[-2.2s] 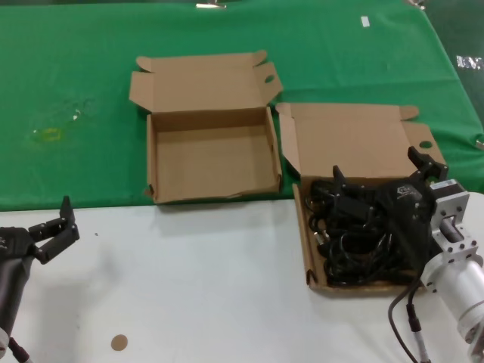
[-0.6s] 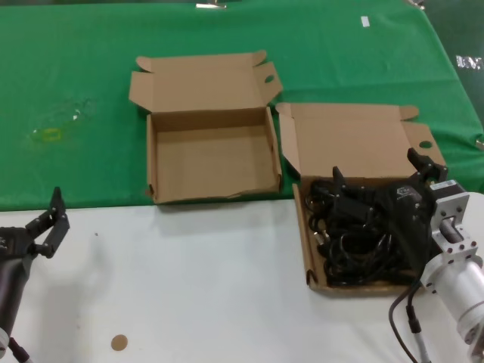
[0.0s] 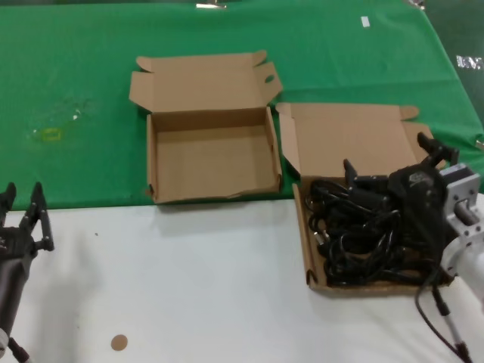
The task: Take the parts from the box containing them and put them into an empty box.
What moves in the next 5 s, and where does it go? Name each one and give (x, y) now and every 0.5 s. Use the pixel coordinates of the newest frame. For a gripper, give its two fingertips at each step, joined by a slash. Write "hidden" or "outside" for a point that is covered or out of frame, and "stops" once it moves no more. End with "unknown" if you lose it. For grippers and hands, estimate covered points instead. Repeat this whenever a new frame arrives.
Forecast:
bundled black power cord: (375, 239) (375, 239) (375, 239) (375, 239) (375, 239) (375, 239) (375, 231) (374, 217) (325, 178) (268, 142) (230, 140)
robot's left gripper: (16, 190)/(41, 188) (24, 188)/(34, 187) stops
robot's right gripper: (350, 165)/(420, 139) (353, 162)/(410, 114) (363, 205)/(383, 128) (407, 242)/(389, 164) (418, 258)/(390, 187) (408, 259)/(386, 201) (394, 240)/(381, 204) (392, 222)/(387, 206) (365, 179)/(362, 166) (267, 143)/(265, 130) (215, 141)/(212, 129)

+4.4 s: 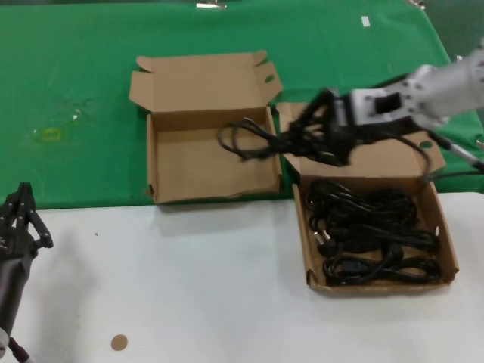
bundled black power cord: (275, 142) (238, 140) (200, 138) (204, 137) (203, 155) stops
robot's left gripper: (26, 188)/(32, 187) (26, 188)/(32, 187) (26, 188)/(32, 187) (26, 188)/(32, 187) (26, 188)/(32, 187) (26, 188)/(32, 187) (23, 188)/(35, 187) (11, 191)/(46, 189) outside/(59, 192) outside/(67, 196) outside/(68, 197)
robot's right gripper: (287, 149)/(285, 136) (218, 139)/(216, 127) (208, 145)/(206, 133) (209, 141)/(205, 126) (216, 146)/(210, 119) (216, 139)/(208, 85) (209, 150)/(208, 82) (204, 158)/(223, 90) (221, 160)/(261, 102) (260, 163)/(316, 120) (315, 169)/(383, 144)

